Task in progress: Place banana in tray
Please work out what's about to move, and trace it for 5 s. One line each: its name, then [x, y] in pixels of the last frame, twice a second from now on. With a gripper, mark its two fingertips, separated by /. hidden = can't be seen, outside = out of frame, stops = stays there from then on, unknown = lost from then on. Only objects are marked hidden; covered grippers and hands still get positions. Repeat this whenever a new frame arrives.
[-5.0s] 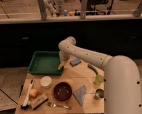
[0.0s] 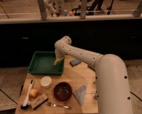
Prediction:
yellow banana: [57, 61] [57, 61] [57, 61] [58, 61] [58, 61] [56, 61] [54, 62] [52, 63] [51, 63] [52, 64] [54, 67]
robot's right gripper: [58, 59]/[58, 59] [58, 59]/[58, 59] [58, 59]/[58, 59] [58, 59]/[57, 58] [58, 59]/[58, 58] [58, 59]/[57, 58] [55, 60]/[55, 60] [53, 62]/[52, 61] [54, 65]/[48, 59] [56, 66]/[46, 58] [56, 66]/[46, 58]

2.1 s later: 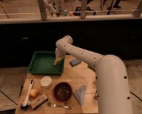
yellow banana: [58, 61] [56, 62] [54, 63] [52, 63] [52, 63] [53, 65] [54, 67] stops
robot's right gripper: [58, 59]/[57, 58] [57, 59]/[57, 58] [55, 61]/[54, 60] [53, 62]/[51, 61] [55, 65]/[47, 59] [56, 66]/[46, 58] stops

